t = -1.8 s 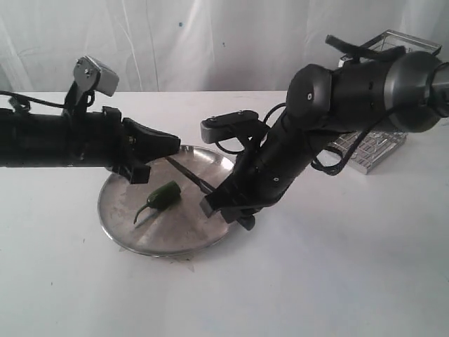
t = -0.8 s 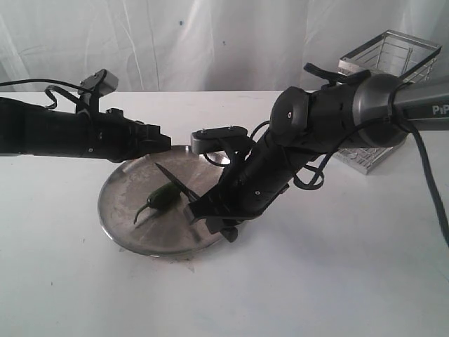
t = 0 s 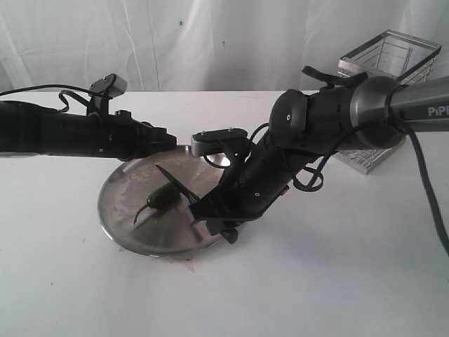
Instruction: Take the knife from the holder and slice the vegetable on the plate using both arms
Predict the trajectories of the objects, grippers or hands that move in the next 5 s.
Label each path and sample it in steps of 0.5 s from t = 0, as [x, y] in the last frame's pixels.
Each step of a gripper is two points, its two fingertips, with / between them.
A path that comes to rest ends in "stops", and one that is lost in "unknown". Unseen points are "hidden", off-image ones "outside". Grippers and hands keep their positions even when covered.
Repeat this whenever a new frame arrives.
black knife: [196, 202] [197, 203] [197, 203] [197, 204] [197, 203] [198, 201] [198, 202] [198, 204] [198, 208] [198, 214] [198, 220]
robot's left gripper: [177, 144]/[179, 144] [175, 160]/[177, 160] [171, 166]/[173, 166] [169, 186]/[170, 186] [169, 136]/[171, 136] [178, 147]/[179, 147] [179, 147]/[180, 147] [182, 152]/[183, 152] [185, 160]/[187, 159] [177, 179]/[179, 179] [176, 182]/[178, 182]
robot's right gripper: [209, 231]/[220, 227] [209, 233]/[220, 229] [210, 233]/[220, 230] [210, 234]/[220, 230] [210, 239]/[221, 235] [210, 233]/[220, 230] [210, 232]/[220, 229] [210, 234]/[221, 231] [210, 236]/[221, 232] [210, 236]/[221, 232] [213, 252]/[223, 248]

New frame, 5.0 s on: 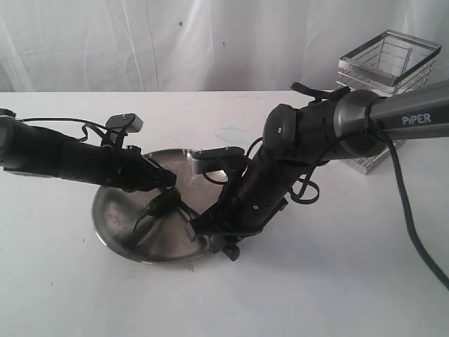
black knife: [198, 220] [202, 223] [204, 225] [208, 223] [216, 224] [219, 223] [209, 193] [194, 148] [192, 160] [199, 188] [205, 209]
cucumber slice: hidden [181, 195] [181, 196] [182, 197] [193, 195] [200, 193] [199, 193] [199, 193] [199, 193] hidden [199, 193]
robot's left gripper: [176, 182]/[178, 182] [180, 169]/[181, 169] [179, 180]/[181, 180] [178, 191]/[180, 191] [177, 188]/[179, 187] [185, 160]/[186, 159] [132, 162]/[133, 162] outside outside/[2, 47] [135, 161]/[137, 162] [171, 158]/[173, 158]
robot's right gripper: [213, 252]/[223, 248] [217, 257]/[228, 253] [218, 257]/[229, 254] [230, 255]/[240, 250] [235, 258]/[245, 252] [238, 261]/[248, 255] [227, 230]/[237, 224] [204, 188]/[215, 185] [203, 201]/[213, 197] [221, 221]/[230, 215] [222, 250]/[232, 244]

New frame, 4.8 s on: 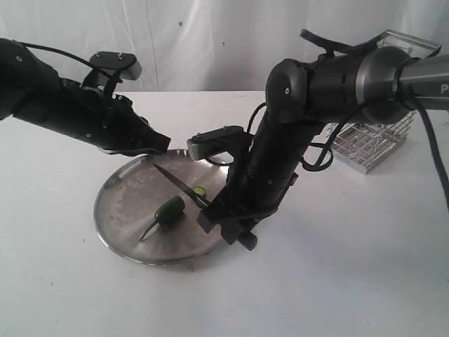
black knife: [205, 205] [206, 216] [209, 221] [210, 217] [208, 221] [208, 221] [207, 219] [206, 216] [204, 216] [204, 217] [203, 223]
robot's left gripper: [163, 149]/[165, 149] [173, 157]/[175, 157] [174, 168]/[176, 168] [171, 166]/[173, 167] [171, 166]/[173, 167] [169, 167]/[171, 168] [167, 169]/[169, 170] [167, 140]/[169, 140] [173, 146]/[175, 146] [173, 171]/[175, 172] [171, 197]/[173, 197]
robot's right gripper: [225, 241]/[235, 235] [225, 251]/[235, 245] [229, 255]/[238, 249] [230, 250]/[239, 244] [229, 258]/[239, 251] [228, 256]/[238, 250] [228, 256]/[237, 249] [226, 242]/[235, 235] [223, 251]/[233, 245] [223, 252]/[233, 246] [224, 259]/[234, 253]

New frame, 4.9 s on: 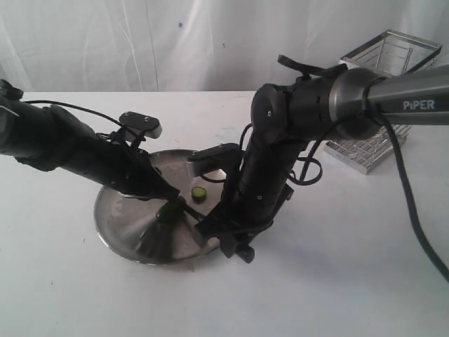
black knife: [203, 222] [205, 228] [206, 229] [206, 229] [211, 232] [217, 237] [218, 237] [218, 238] [213, 242] [217, 239] [219, 237]
green cucumber with stem: [169, 211] [172, 211] [173, 211] [174, 211] [176, 214] [178, 218] [178, 218] [178, 218] [170, 224] [175, 221] [178, 219]
cucumber slice: [199, 193] [199, 194] [199, 194] [199, 194] hidden hidden hidden hidden [190, 197] stops
robot's left gripper: [171, 193]/[173, 193] [171, 198]/[173, 198] [164, 174]/[166, 174] [181, 176]/[183, 176] [184, 194]/[186, 194] [180, 194]/[182, 195] [178, 188]/[180, 188] [188, 184]/[190, 184] [166, 209]/[168, 209] [168, 201]/[170, 201] [182, 192]/[184, 192]
robot's right gripper: [223, 255]/[234, 249] [225, 267]/[235, 261] [226, 269]/[236, 263] [226, 268]/[236, 263] [227, 268]/[237, 262] [241, 280]/[251, 273] [242, 280]/[251, 274] [242, 281]/[251, 274] [241, 280]/[250, 272] stops

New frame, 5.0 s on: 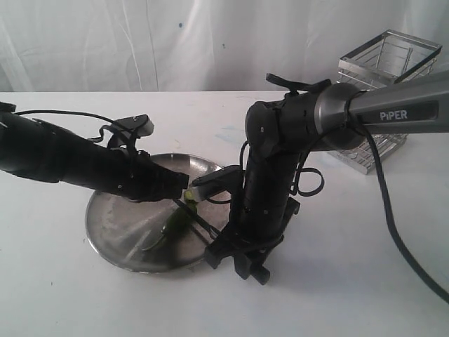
black knife: [219, 237] [218, 237] [217, 239] [219, 234] [223, 228] [217, 228] [213, 229] [213, 229] [213, 231] [213, 234] [226, 246]
green cucumber with stem: [178, 219] [178, 219] [175, 223] [179, 219] [184, 216] [182, 217] [180, 218] [180, 218] [180, 217] [178, 217] [182, 230]
cucumber slice: hidden hidden hidden hidden hidden hidden hidden hidden hidden [189, 207] [199, 216]
robot's left gripper: [182, 192]/[184, 192] [188, 194]/[189, 194] [184, 206]/[186, 206] [187, 185]/[189, 185] [191, 184]/[193, 184] [189, 185]/[190, 185] [187, 199]/[189, 198] [188, 192]/[190, 192] [184, 197]/[186, 197] [183, 198]/[185, 198] [197, 208]/[199, 207]
robot's right gripper: [240, 277]/[249, 271] [239, 277]/[248, 271] [242, 278]/[251, 271] [246, 269]/[255, 261] [244, 263]/[254, 256] [234, 261]/[244, 255] [233, 265]/[243, 259] [233, 265]/[242, 259] [233, 266]/[243, 259] [236, 275]/[245, 269] [254, 291]/[263, 284]

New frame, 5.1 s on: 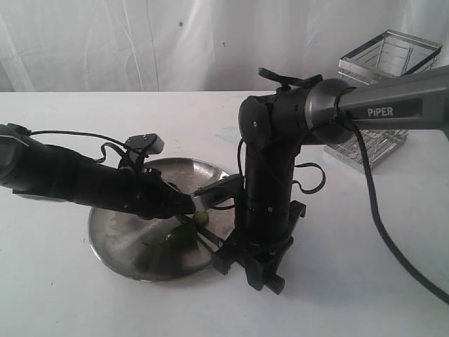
black knife: [229, 249] [203, 203] [177, 204] stops
robot's left gripper: [197, 208]/[199, 208] [151, 115]/[153, 115] [137, 116]/[139, 116] [62, 184]/[64, 184] [57, 205]/[60, 204] [56, 204]/[58, 203] [55, 203]/[58, 203] [55, 203]/[58, 203] [29, 172]/[30, 173] outside outside
robot's right gripper: [255, 292]/[264, 284] [225, 244]/[234, 238] [231, 220]/[249, 205] [332, 186]/[333, 186] outside outside outside outside stops

